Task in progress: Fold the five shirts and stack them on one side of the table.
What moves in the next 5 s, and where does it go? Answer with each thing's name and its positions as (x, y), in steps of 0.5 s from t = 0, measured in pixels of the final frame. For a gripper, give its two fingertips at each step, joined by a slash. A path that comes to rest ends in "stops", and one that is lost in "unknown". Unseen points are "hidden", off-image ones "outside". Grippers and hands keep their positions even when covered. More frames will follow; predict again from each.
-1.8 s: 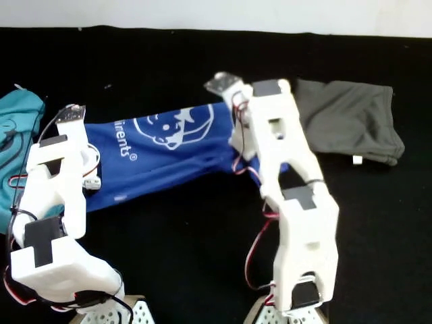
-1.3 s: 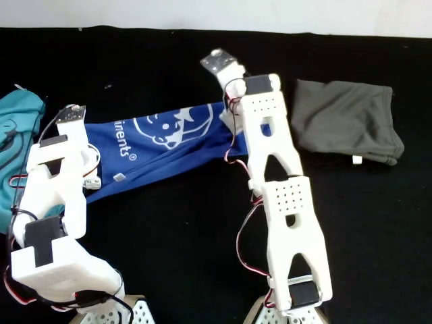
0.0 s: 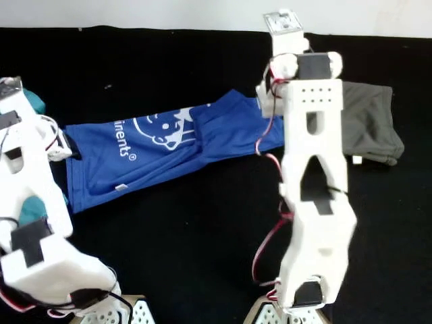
blue shirt with white print: (173, 145) (173, 145) (165, 144) (151, 143) (181, 137) (203, 130) (209, 130) (214, 132) stops
left gripper: (51, 166)/(80, 159) (63, 170)/(88, 163) (65, 162)/(83, 157) (60, 146)/(69, 144) (149, 118)/(156, 119) (216, 120)/(222, 122) (223, 129)/(232, 133) (218, 139)/(230, 144) (183, 146)/(197, 150) (141, 152)/(155, 154) (106, 163)/(120, 163)
right gripper: (269, 119)/(290, 116) (291, 174)/(313, 171) (303, 212)/(323, 210) (308, 238)/(323, 239) (305, 254)/(316, 255) (304, 257)/(315, 258) (304, 257)/(315, 258) (304, 257)/(315, 258) (304, 257)/(315, 258) (304, 257)/(315, 258) (302, 249)/(313, 249)

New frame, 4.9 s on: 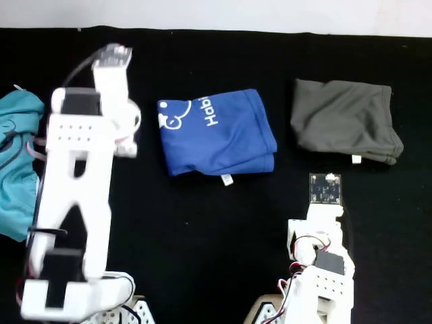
blue shirt with white print: (216, 133) (216, 133) (216, 133) (216, 133) (215, 132) (231, 129) (269, 120) (308, 111) (341, 104) (353, 112) (354, 120)
left gripper: (107, 157)/(121, 157) (102, 185)/(114, 184) (98, 212)/(107, 210) (97, 223)/(104, 221) stops
right gripper: (304, 257)/(315, 258) (293, 215)/(309, 215) (282, 172)/(303, 172) (268, 151)/(289, 150) (250, 144)/(268, 142) (255, 136)/(269, 134) (294, 125)/(305, 124) (332, 114)/(341, 115) (369, 109)/(375, 110) (385, 117)/(392, 119) (389, 120)/(402, 124)

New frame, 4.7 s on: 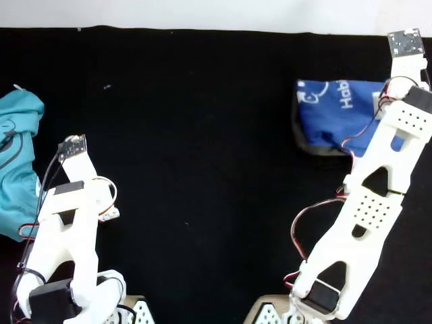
teal shirt with dark print: (18, 166) (18, 166) (18, 166) (18, 166) (19, 163) (23, 157) (86, 140) (115, 149) (133, 165) (153, 173) (175, 175)
white shirt with black print: hidden hidden hidden hidden hidden hidden (19, 147) (22, 153) (27, 159) (32, 162) (38, 163)
left gripper: (97, 223)/(104, 221) (97, 223)/(104, 221) (46, 219)/(59, 211) (21, 216)/(37, 204) (30, 205)/(45, 194) (38, 180)/(46, 176) (110, 150)/(118, 150) (107, 149)/(121, 146) (80, 156)/(103, 148) (66, 162)/(92, 152) (61, 167)/(88, 158)
right gripper: (387, 123)/(395, 124) (389, 119)/(407, 124) (376, 129)/(397, 134) (356, 162)/(380, 164) (333, 218)/(354, 216) (319, 257)/(336, 255) (315, 263)/(331, 261) (293, 236)/(312, 233) (267, 203)/(289, 198) (267, 187)/(287, 181) (285, 181)/(299, 176)

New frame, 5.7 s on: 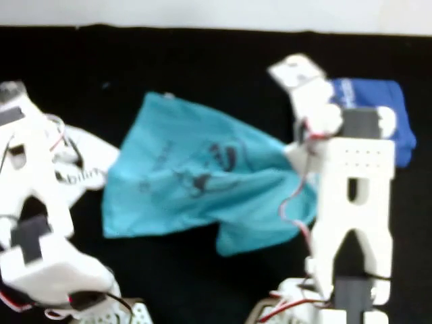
teal shirt with dark print: (206, 178) (214, 180) (220, 181) (220, 181) (220, 181) (220, 181) (221, 180) (225, 174) (225, 156) (212, 118) (199, 188)
white shirt with black print: (46, 164) (47, 158) (46, 155) (36, 159) (24, 165) stops
left gripper: (54, 173)/(81, 166) (61, 158)/(85, 151) (68, 152)/(91, 144) (64, 173)/(87, 163) (45, 150)/(66, 141) (138, 112)/(159, 109) (155, 110)/(174, 107) (154, 109)/(167, 108) (139, 100)/(147, 100) (87, 88)/(95, 88) (90, 166)/(98, 165)
right gripper: (309, 173)/(316, 169) (318, 177)/(325, 173) (325, 180)/(331, 176) (325, 180)/(331, 176) (325, 180)/(331, 176) (325, 180)/(331, 176) (325, 177)/(332, 174) (325, 163)/(333, 160) (328, 145)/(335, 143) (325, 128)/(333, 126) (284, 184)/(292, 181)

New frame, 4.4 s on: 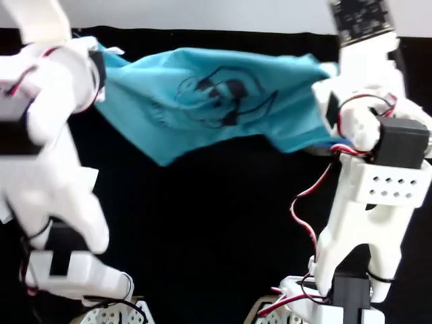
teal shirt with dark print: (215, 101) (200, 185) (194, 201) (199, 210) (201, 214) (201, 189) (204, 195) (204, 213) (207, 217) (207, 217) (208, 207)
left gripper: (86, 70)/(95, 70) (91, 161)/(99, 161) (87, 184)/(94, 183) (82, 189)/(89, 188) (81, 189)/(88, 188) (79, 183)/(86, 181) (75, 187)/(83, 185) (82, 210)/(90, 209) (82, 202)/(89, 200) (82, 200)/(89, 198) (81, 198)/(89, 196)
right gripper: (335, 117)/(344, 115) (284, 171)/(292, 169) (284, 233)/(292, 228) (268, 209)/(286, 202) (239, 216)/(251, 211) (274, 182)/(282, 178) (268, 197)/(276, 191) (257, 242)/(273, 229) (264, 209)/(284, 202) (235, 205)/(252, 197) (241, 181)/(249, 178)

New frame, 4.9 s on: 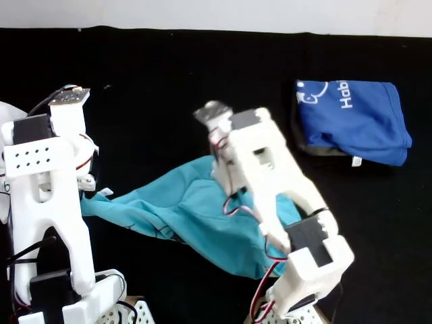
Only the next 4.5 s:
teal shirt with dark print: (207, 217) (215, 170) (208, 176) (206, 183) (205, 190) (202, 191) stops
left gripper: (82, 200)/(89, 198) (80, 188)/(88, 187) (76, 180)/(84, 178) (78, 191)/(86, 190) (80, 203)/(88, 202) (73, 209)/(81, 207) (67, 207)/(75, 205) stops
right gripper: (232, 194)/(240, 190) (277, 131)/(284, 129) (261, 140)/(269, 137) (263, 161)/(274, 158) (265, 182)/(279, 179) (269, 161)/(280, 158) (261, 134)/(275, 131) (249, 149)/(265, 144) (240, 180)/(253, 175) (240, 182)/(252, 177)

